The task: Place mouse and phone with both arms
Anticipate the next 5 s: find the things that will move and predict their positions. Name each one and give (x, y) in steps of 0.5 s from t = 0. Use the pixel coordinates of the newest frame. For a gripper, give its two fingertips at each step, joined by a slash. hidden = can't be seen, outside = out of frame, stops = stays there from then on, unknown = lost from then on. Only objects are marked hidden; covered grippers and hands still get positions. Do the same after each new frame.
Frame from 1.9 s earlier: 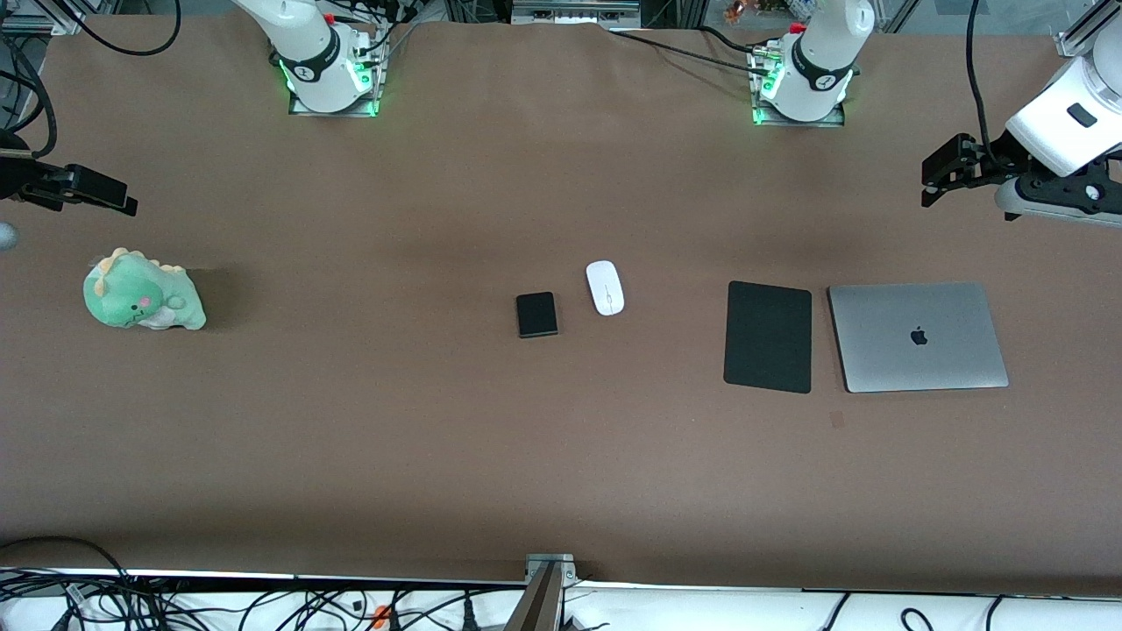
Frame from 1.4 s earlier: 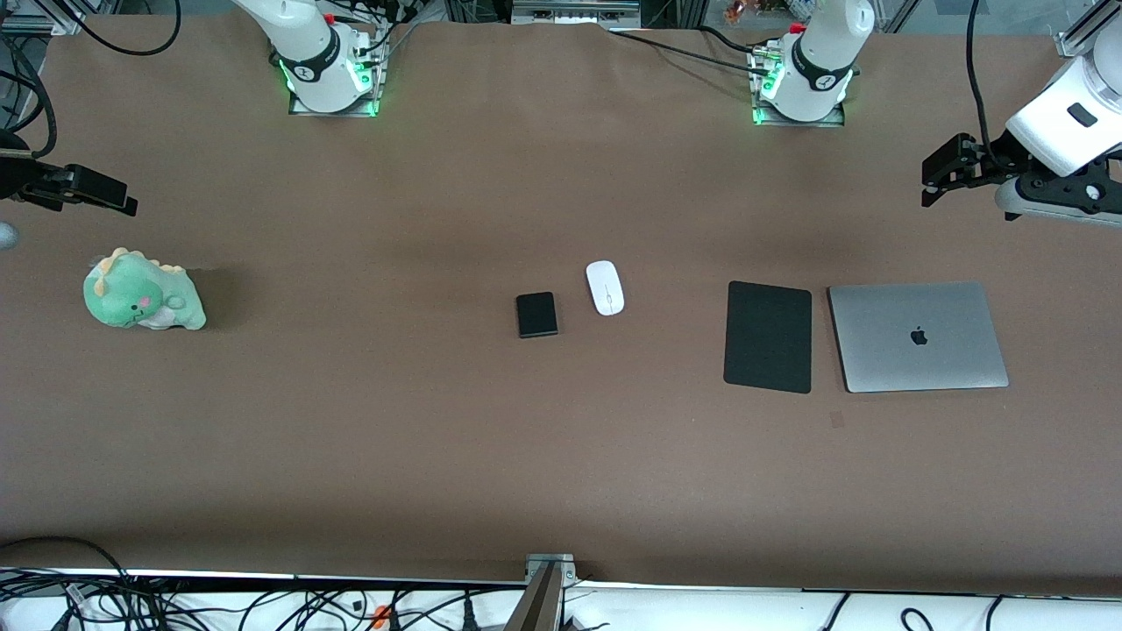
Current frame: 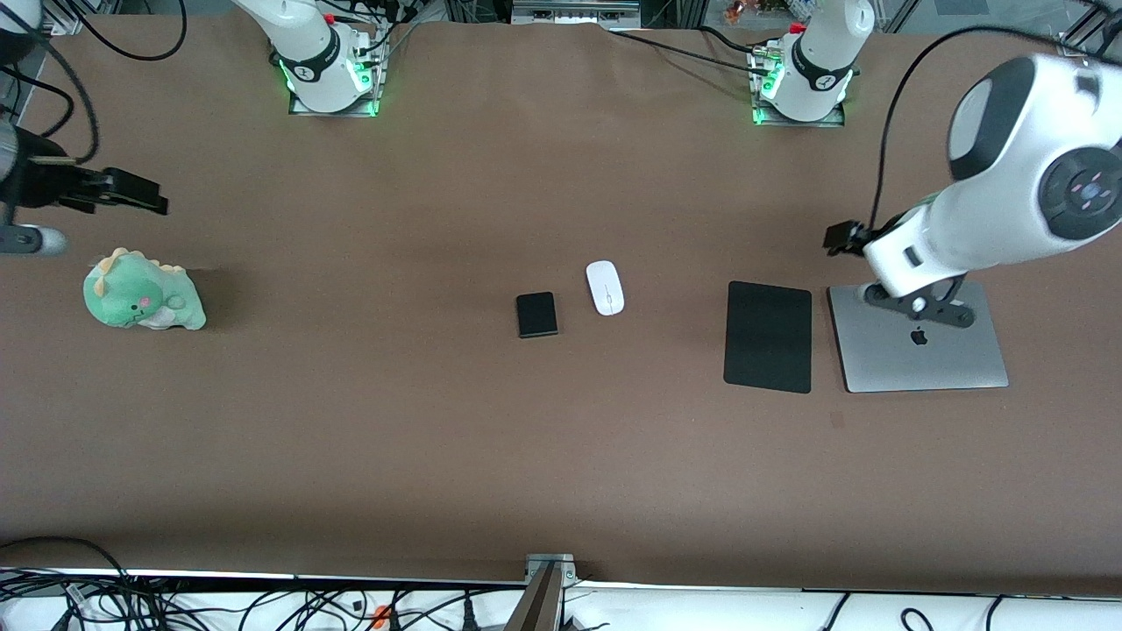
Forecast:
white computer mouse: (605, 287) (605, 287) (605, 287) hidden hidden hidden hidden hidden hidden hidden (770, 323)
robot's left gripper: (833, 249)/(892, 264) (702, 289)/(757, 292) (621, 299)/(667, 295) (592, 289)/(635, 284) (585, 287)/(627, 280) (582, 285)/(622, 279) (594, 285)/(621, 281) (678, 298)/(710, 296) (782, 320)/(812, 324) (756, 314)/(785, 318) (757, 313)/(801, 319)
robot's right gripper: (99, 207)/(164, 209) (221, 261)/(278, 257) (316, 284)/(369, 290) (404, 295)/(454, 307) (450, 299)/(498, 313) (455, 304)/(502, 316) (453, 309)/(502, 313) (454, 313)/(503, 310) (503, 305)/(550, 298) (510, 318)/(555, 310) (519, 321)/(562, 312)

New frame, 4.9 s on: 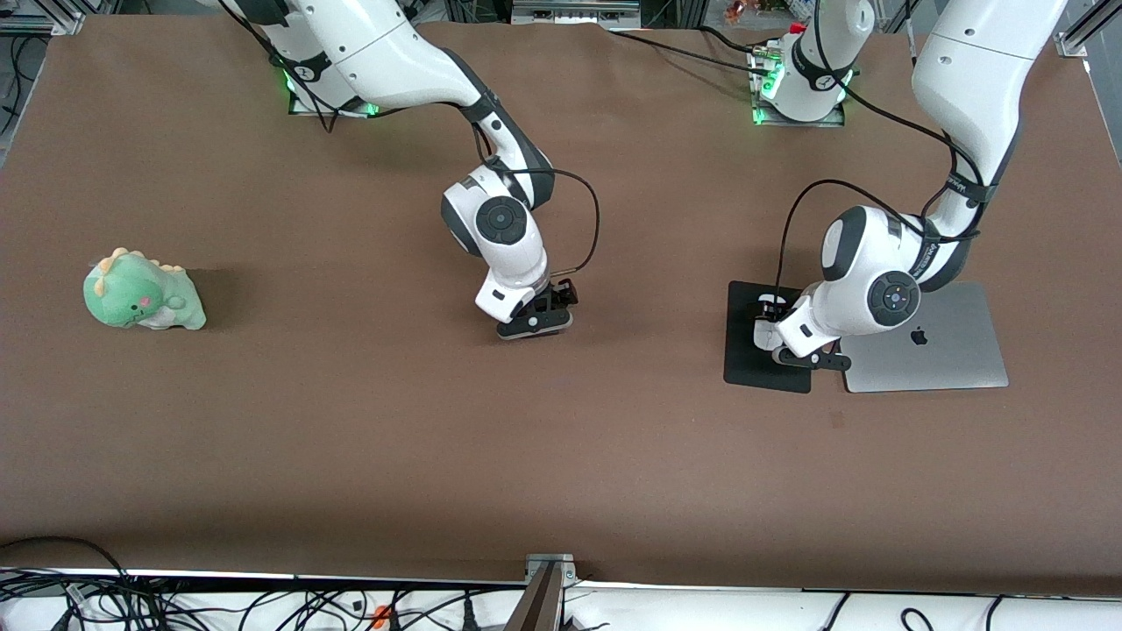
small black phone: (536, 314) (536, 314) (536, 314) (528, 321) (464, 349) (379, 354) (309, 333) (277, 328) (255, 322) stops
robot's left gripper: (753, 314)/(796, 320) (797, 297)/(850, 306) (865, 240)/(934, 250) (917, 201)/(987, 208) (940, 220)/(1011, 230) (943, 213)/(1017, 223) (941, 215)/(1014, 225) (938, 212)/(1011, 222) stops
robot's right gripper: (518, 320)/(561, 311) (518, 322)/(561, 312) (522, 323)/(558, 314) (508, 322)/(545, 314) (450, 359)/(488, 348) (349, 367)/(389, 362) (290, 331)/(328, 331) (243, 330)/(281, 332) (236, 323)/(273, 323) (226, 316)/(270, 317) (200, 307)/(249, 306)

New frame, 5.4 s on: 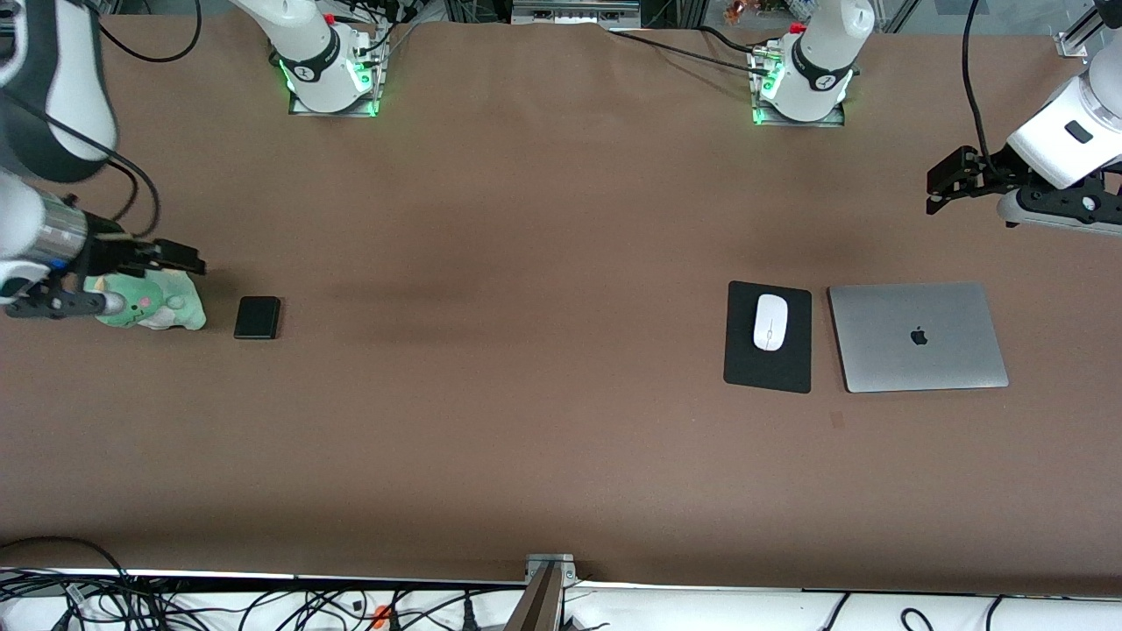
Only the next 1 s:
robot's right gripper: (147, 273)/(201, 270) (75, 238)/(139, 236) (33, 215)/(105, 211)

